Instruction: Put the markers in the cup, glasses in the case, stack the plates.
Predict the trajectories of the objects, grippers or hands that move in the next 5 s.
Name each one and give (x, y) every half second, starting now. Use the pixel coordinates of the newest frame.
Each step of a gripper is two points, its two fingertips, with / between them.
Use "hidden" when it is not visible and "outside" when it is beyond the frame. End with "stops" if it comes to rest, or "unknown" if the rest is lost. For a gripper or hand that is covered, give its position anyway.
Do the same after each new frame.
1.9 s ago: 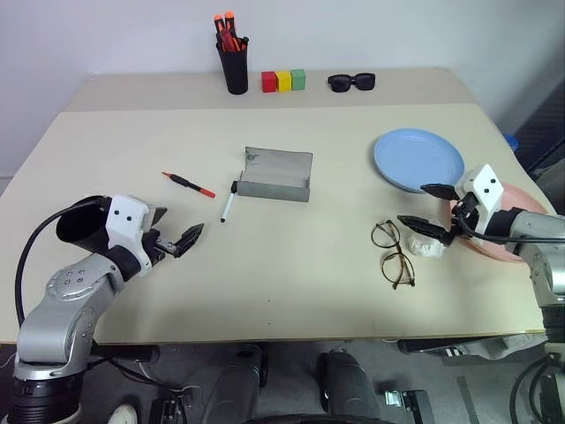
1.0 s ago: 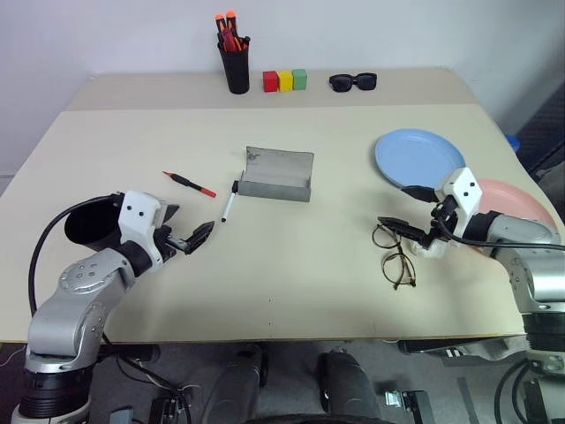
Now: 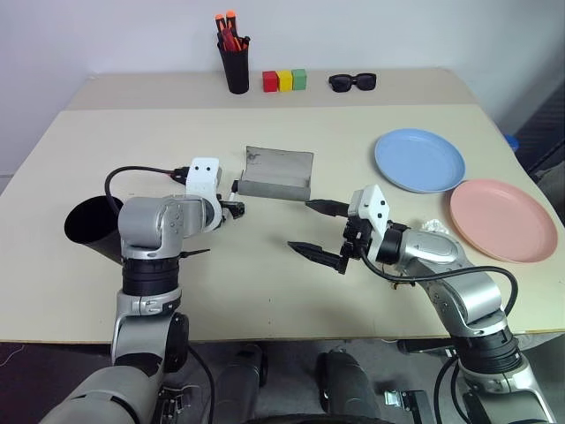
white marker with black cap: (230, 201) (221, 198) (142, 138) (56, 130) (34, 162) (43, 172) (143, 190) (178, 223) hidden hidden (187, 149)
red and black marker: (189, 185) (184, 182) (172, 182) (165, 183) stops
left gripper: (201, 202)/(242, 207) (206, 194)/(222, 195) (145, 151)/(154, 150) (70, 156)/(81, 153) (48, 187)/(59, 182) (56, 198)/(67, 193) (34, 209)/(96, 187) (54, 178)/(115, 163) (127, 202)/(180, 198) (170, 211)/(201, 210) (181, 160)/(193, 158)
right gripper: (305, 203)/(287, 243) (301, 207)/(284, 247) (291, 204)/(275, 245) (278, 199)/(264, 243) (268, 196)/(256, 242) (261, 194)/(250, 240) (260, 195)/(248, 243) (259, 195)/(247, 243) (259, 192)/(247, 239) stops

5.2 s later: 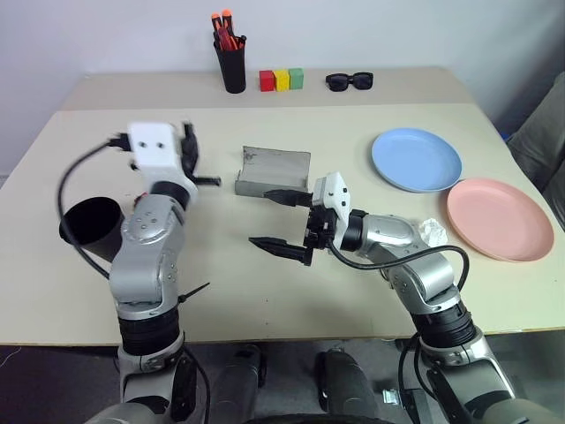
white marker with black cap: (187, 149) (29, 178) (55, 181) hidden (111, 225) (111, 225) (111, 225) (111, 225) (111, 225) (111, 225) hidden
red and black marker: (165, 183) (165, 183) (165, 183) (165, 183) (165, 183) (177, 167) (189, 151) (183, 103) (98, 138) (35, 170) (57, 174)
left gripper: (183, 126)/(190, 125) (16, 168)/(31, 161) (38, 175)/(62, 166) (43, 175)/(101, 158) (139, 153)/(190, 146) (158, 145)/(194, 140) (178, 138)/(197, 135) (175, 97)/(185, 95) (92, 141)/(106, 137) (31, 181)/(47, 175) (51, 181)/(67, 176)
right gripper: (262, 194)/(248, 238) (257, 187)/(243, 233) (254, 191)/(241, 237) (254, 189)/(242, 235) (255, 183)/(241, 228) (257, 184)/(242, 229) (258, 185)/(243, 229) (260, 185)/(245, 229) (256, 182)/(243, 227) (251, 179)/(240, 226) (251, 180)/(239, 227)

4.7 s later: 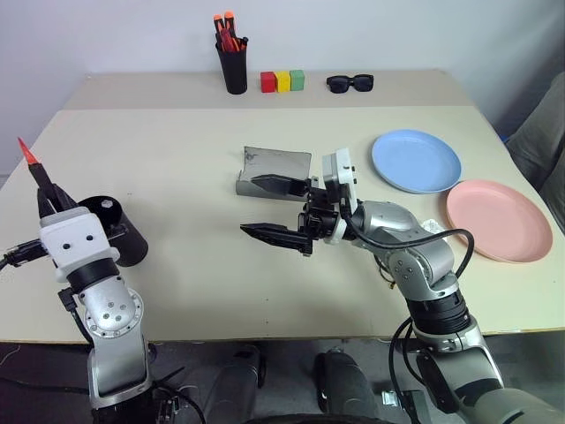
red and black marker: (42, 179) (66, 170) hidden hidden (107, 221) stops
grey glasses case: (275, 175) (275, 175) (275, 175) (275, 175) (275, 178) (271, 192) (267, 206) (272, 231) (278, 239) stops
left gripper: (39, 189)/(55, 183) (59, 176)/(75, 171) (35, 177)/(105, 162) (163, 165)/(206, 174) (253, 167)/(273, 191) (256, 192)/(269, 210) (258, 217)/(266, 229) (269, 232)/(274, 253) (275, 229)/(284, 263) (272, 236)/(287, 272) (270, 238)/(286, 272)
right gripper: (251, 179)/(239, 226) (251, 181)/(239, 228) (251, 181)/(240, 228) (273, 181)/(261, 225) (297, 184)/(283, 227) (324, 191)/(309, 231) (352, 198)/(335, 235) (368, 203)/(350, 237) (386, 213)/(367, 243) (403, 232)/(382, 257) (399, 246)/(388, 257)

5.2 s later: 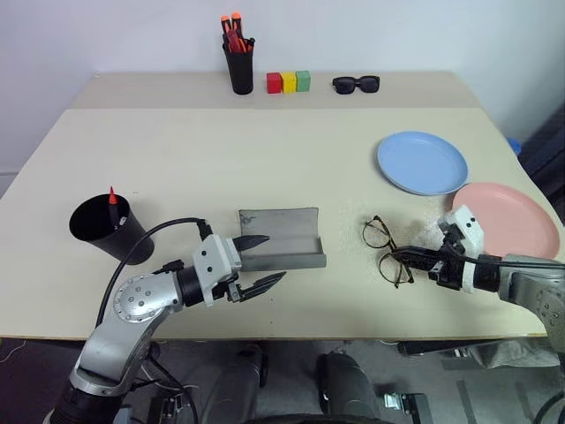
tortoiseshell eyeglasses: (388, 251) (385, 249) (384, 253) (385, 251) (360, 226) (271, 224) (279, 238) (275, 231) (267, 219) (283, 236) (277, 240)
left gripper: (270, 238)/(286, 271) (269, 239)/(285, 274) (269, 242)/(286, 277) (272, 244)/(289, 278) (244, 231)/(264, 261) (200, 238)/(230, 261) (210, 254)/(237, 278) (217, 256)/(242, 281) (218, 256)/(243, 282) (220, 252)/(245, 276) (218, 238)/(244, 261)
right gripper: (395, 250)/(391, 254) (389, 247)/(386, 252) (393, 233)/(379, 250) (386, 243)/(383, 247) (364, 217)/(361, 222) (272, 213)/(271, 217) (278, 227)/(277, 231) (274, 221)/(273, 225) (267, 209)/(267, 214) (282, 224)/(281, 229) (281, 212)/(275, 245)

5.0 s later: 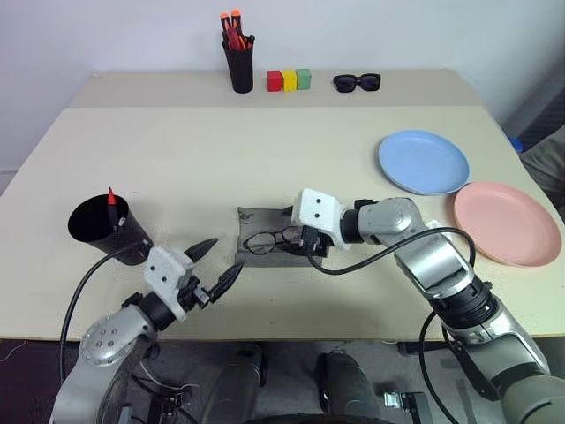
tortoiseshell eyeglasses: (277, 240) (277, 242) (275, 243) (274, 243) (274, 242) (272, 238) (268, 231) (268, 231) (267, 236) (265, 240) (264, 241)
left gripper: (218, 238)/(244, 261) (216, 231)/(234, 245) (215, 236)/(223, 242) (211, 239)/(215, 242) (207, 248)/(211, 251) (205, 253)/(209, 255) stops
right gripper: (281, 212)/(275, 245) (277, 218)/(275, 243) (274, 233)/(272, 243) (271, 243)/(269, 248) (267, 248)/(265, 252) (265, 247)/(264, 251) (270, 233)/(269, 238) (286, 207)/(285, 211) (285, 225)/(284, 229) (284, 228)/(283, 233) (282, 215)/(280, 231)

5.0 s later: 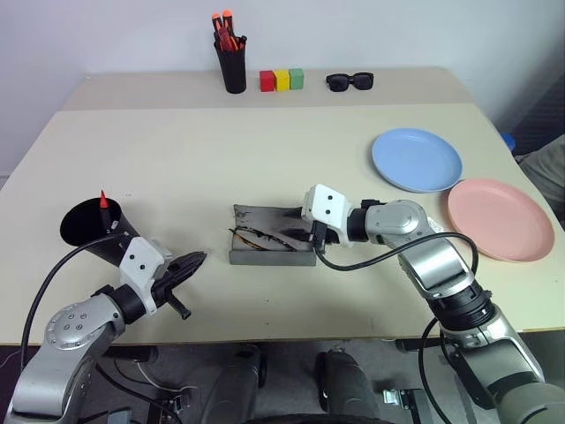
tortoiseshell eyeglasses: (264, 241) (264, 241) (264, 241) (264, 241) (265, 242) (272, 204) (364, 178) (355, 218) (361, 221) stops
left gripper: (203, 252)/(207, 254) (207, 254)/(210, 256) (200, 248)/(204, 251) (198, 252)/(202, 255) (198, 252)/(202, 255) (199, 253)/(202, 255) (208, 246)/(212, 248) (213, 247)/(216, 250) (217, 248)/(221, 251) (220, 251)/(223, 254) (222, 249)/(226, 251)
right gripper: (282, 215)/(280, 231) (280, 223)/(276, 247) (276, 215)/(272, 238) (277, 221)/(272, 243) (277, 230)/(274, 238) (290, 195)/(289, 200) (377, 174)/(376, 178) (366, 220)/(360, 247) (372, 182)/(351, 211) (371, 202)/(351, 228) (367, 207)/(361, 216)

